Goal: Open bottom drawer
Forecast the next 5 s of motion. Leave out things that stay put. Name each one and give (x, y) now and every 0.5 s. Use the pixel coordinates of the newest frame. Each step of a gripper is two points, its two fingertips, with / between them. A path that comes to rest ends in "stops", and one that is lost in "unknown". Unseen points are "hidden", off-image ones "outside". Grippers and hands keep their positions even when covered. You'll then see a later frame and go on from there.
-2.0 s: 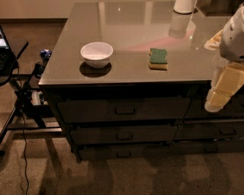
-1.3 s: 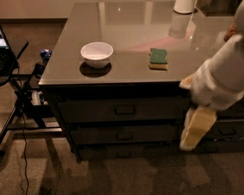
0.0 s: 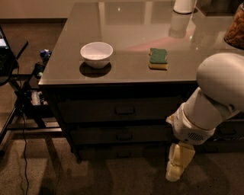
robot gripper with yellow fingers: (172, 178)/(167, 120) (159, 186)/(160, 135) (154, 190)/(157, 142) (154, 192)/(156, 147) (153, 191)/(157, 151) (152, 192)/(155, 153) (150, 191)/(153, 153) (148, 188)/(151, 152) (146, 185)/(149, 151) (145, 184)/(148, 152) (143, 183)/(147, 153)

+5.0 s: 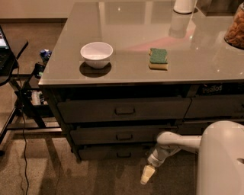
robot gripper with yellow fingers: (143, 183)/(147, 153) (142, 182)/(146, 153) (141, 179)/(146, 151) (141, 173)/(146, 148) (140, 168)/(146, 144) (139, 168)/(145, 144) (138, 168)/(144, 144) (140, 171)/(144, 147) (144, 181)/(146, 156) stops

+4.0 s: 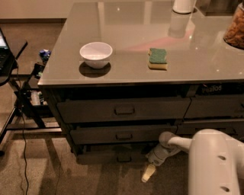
robot gripper with yellow fingers: (144, 181)/(146, 156) (143, 180)/(146, 155) (143, 180)/(146, 155) (141, 179)/(145, 153) (140, 176)/(144, 150) (140, 174)/(144, 148) (140, 173)/(143, 148) (139, 172)/(143, 148) (139, 174)/(143, 149) (141, 179)/(145, 154) (141, 178)/(145, 153)

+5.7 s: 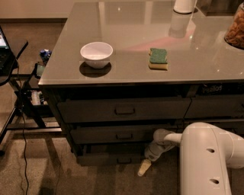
dark gray drawer with black handle: (124, 155) (124, 155) (123, 155) (123, 155) (123, 155) (123, 157) (124, 159) stops
robot gripper with yellow fingers: (140, 175)/(145, 150) (138, 173)/(144, 148) (138, 172)/(143, 149) (138, 173)/(143, 150) (139, 174)/(143, 151) (142, 177)/(146, 153) (151, 186)/(155, 160) (150, 185)/(154, 159) (149, 183)/(153, 158) (147, 181)/(151, 156) (146, 182)/(149, 157)

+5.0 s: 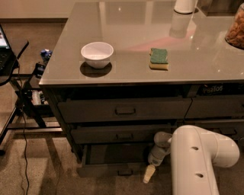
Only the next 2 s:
dark gray drawer with black handle: (124, 160) (124, 160) (124, 161) (125, 168) (125, 168)
robot gripper with yellow fingers: (146, 182)/(149, 157) (146, 183)/(150, 158) (149, 186)/(152, 161) (156, 193)/(158, 169) (159, 193)/(160, 173)

